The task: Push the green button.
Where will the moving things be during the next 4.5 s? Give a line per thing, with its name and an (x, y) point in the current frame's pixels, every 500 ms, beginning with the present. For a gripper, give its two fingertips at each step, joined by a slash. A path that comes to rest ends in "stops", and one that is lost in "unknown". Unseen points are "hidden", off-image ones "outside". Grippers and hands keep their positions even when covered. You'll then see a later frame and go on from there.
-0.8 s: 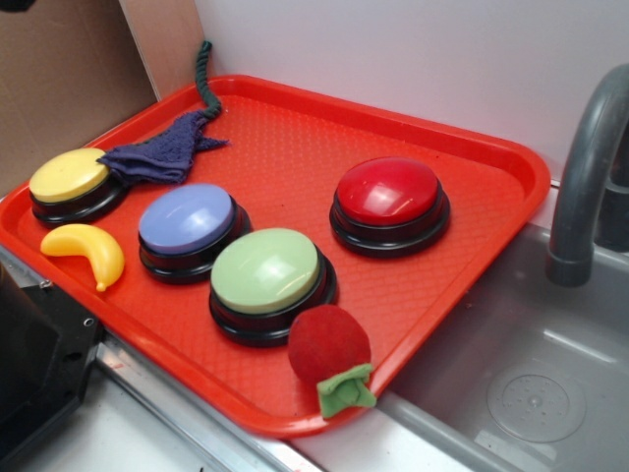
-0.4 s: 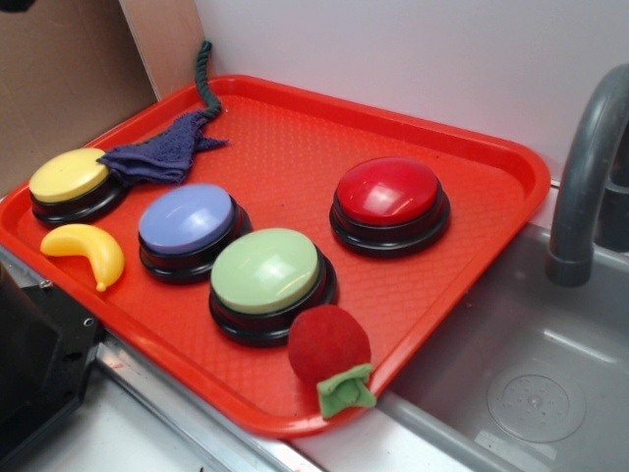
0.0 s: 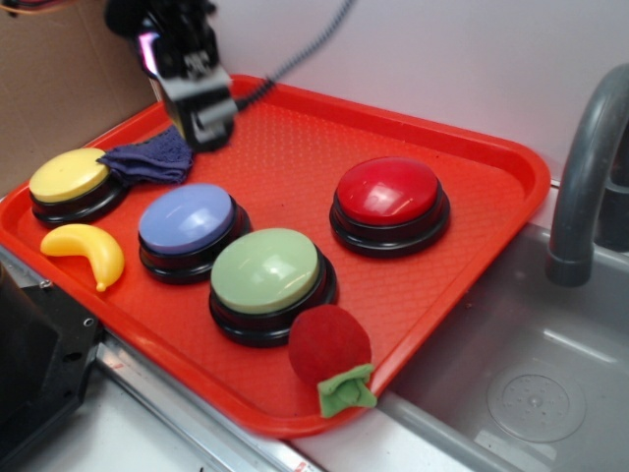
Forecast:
robot's right gripper: (186, 85)/(219, 139) (314, 212)/(320, 289) (274, 200)/(284, 265) (267, 202)/(277, 267) (266, 235)/(281, 299) (273, 243)/(291, 306) (242, 213)/(262, 278) (232, 185)/(258, 244) (215, 169)/(239, 225) (154, 162)/(173, 217)

